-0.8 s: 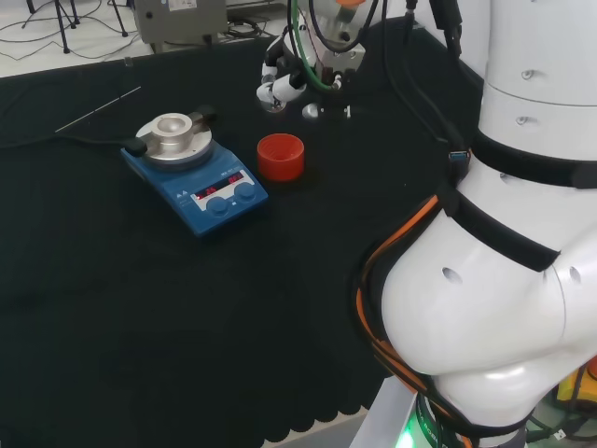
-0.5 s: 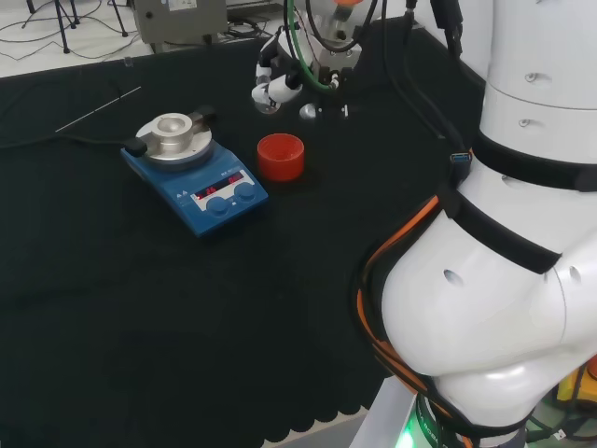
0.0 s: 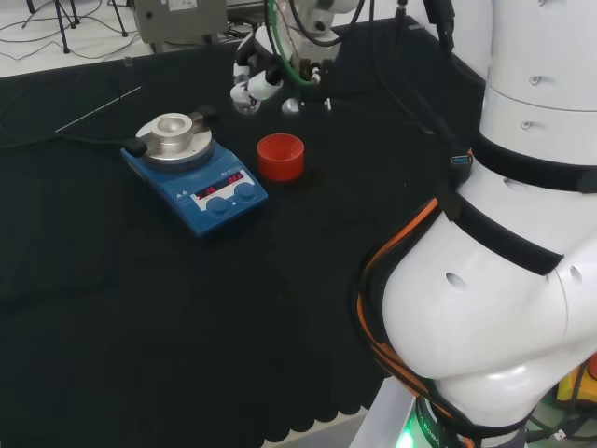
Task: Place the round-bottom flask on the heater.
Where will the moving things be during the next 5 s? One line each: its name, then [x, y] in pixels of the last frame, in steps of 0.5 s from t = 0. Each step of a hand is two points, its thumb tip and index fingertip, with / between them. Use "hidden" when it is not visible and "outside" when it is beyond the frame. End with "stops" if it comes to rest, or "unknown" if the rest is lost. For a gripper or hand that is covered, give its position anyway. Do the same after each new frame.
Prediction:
round-bottom glass flask: [245, 100] [216, 96] [192, 98] [172, 102] [164, 107] [165, 110] [170, 110] [170, 112] [170, 115] [169, 117] [169, 120]
robot hand: [236, 94]/[241, 84] [208, 90]/[213, 78] [183, 91]/[187, 80] [163, 95]/[167, 83] [155, 101]/[159, 90] [156, 104]/[160, 94] [162, 104]/[165, 94] [164, 106]/[166, 96] [165, 108]/[167, 98] stops

